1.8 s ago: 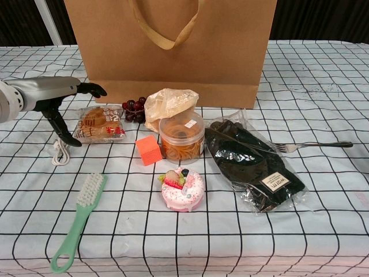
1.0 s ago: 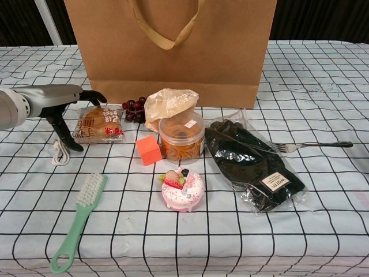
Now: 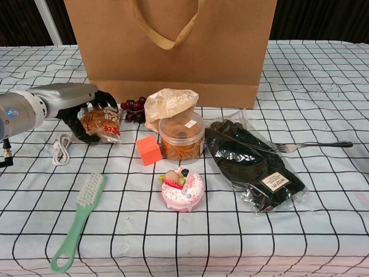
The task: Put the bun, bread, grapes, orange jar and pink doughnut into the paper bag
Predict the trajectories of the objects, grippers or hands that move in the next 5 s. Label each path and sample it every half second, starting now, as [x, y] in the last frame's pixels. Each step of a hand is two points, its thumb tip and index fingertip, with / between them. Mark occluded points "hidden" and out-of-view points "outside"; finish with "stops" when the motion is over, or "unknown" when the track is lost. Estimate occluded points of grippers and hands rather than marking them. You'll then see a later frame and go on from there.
wrapped brown bun: [99, 124] [69, 102] hidden hidden hidden hidden hidden hidden hidden hidden hidden
left robot hand: [97, 139]/[116, 109] [70, 118]/[90, 85] outside outside outside outside outside [98, 143]/[118, 83] [128, 136]/[145, 82] [152, 131]/[168, 89] [158, 119]/[169, 88]

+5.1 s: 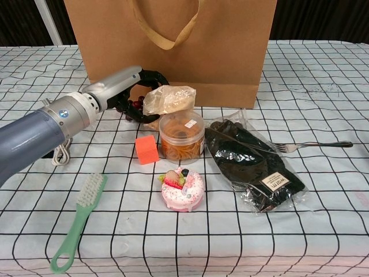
wrapped pale bread: [168, 107] [162, 93] [135, 75] [93, 8] hidden hidden hidden hidden hidden hidden hidden
left robot hand: [158, 117]/[169, 87] [156, 97]/[159, 69] [128, 80]/[130, 44] outside outside outside outside outside outside [91, 114]/[112, 63] [131, 119]/[149, 80]

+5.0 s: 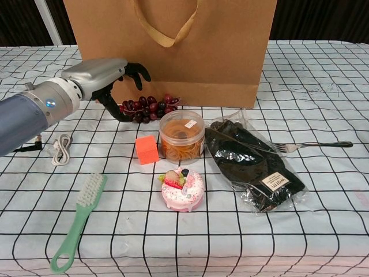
bunch of red grapes: [149, 109] [149, 109] [150, 109] [147, 109] [141, 105] [134, 89] [129, 50] hidden hidden hidden hidden
left robot hand: [131, 119]/[149, 80] [145, 126]/[161, 93] [151, 125]/[166, 100] [150, 119]/[161, 102] [145, 111]/[152, 97] [138, 91]/[144, 75] [135, 52]/[143, 30] outside outside outside outside

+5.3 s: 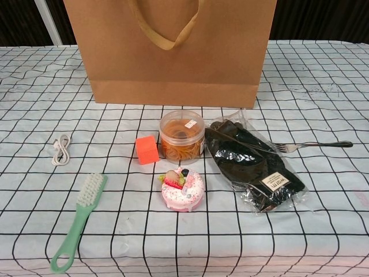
orange jar: [182, 137] [182, 137] [182, 137] [182, 137] [182, 137] [182, 137] [179, 129] [174, 116] [236, 47] hidden hidden
right robot hand: outside outside [316, 140]/[272, 73] [268, 143]/[227, 82] [216, 151]/[181, 97] [194, 156]/[162, 106] [181, 149]/[155, 106] [171, 136]/[152, 102] [230, 68]/[212, 26] outside outside

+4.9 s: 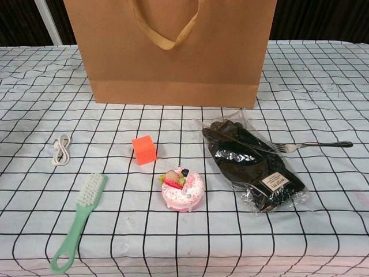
pink doughnut: [182, 190] [182, 190] [182, 190] [182, 190] [182, 190] [182, 190] [182, 190] [182, 189] [180, 186] [189, 154] [231, 50]
right robot hand: outside outside outside outside outside [256, 186]/[203, 113] [214, 215]/[161, 148] [196, 213]/[151, 154] [189, 206]/[156, 162] [196, 176]/[170, 135] [234, 77]/[214, 23]

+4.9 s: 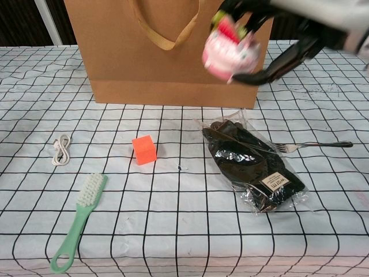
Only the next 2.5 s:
robot's right hand: [224, 59] outside outside outside outside outside

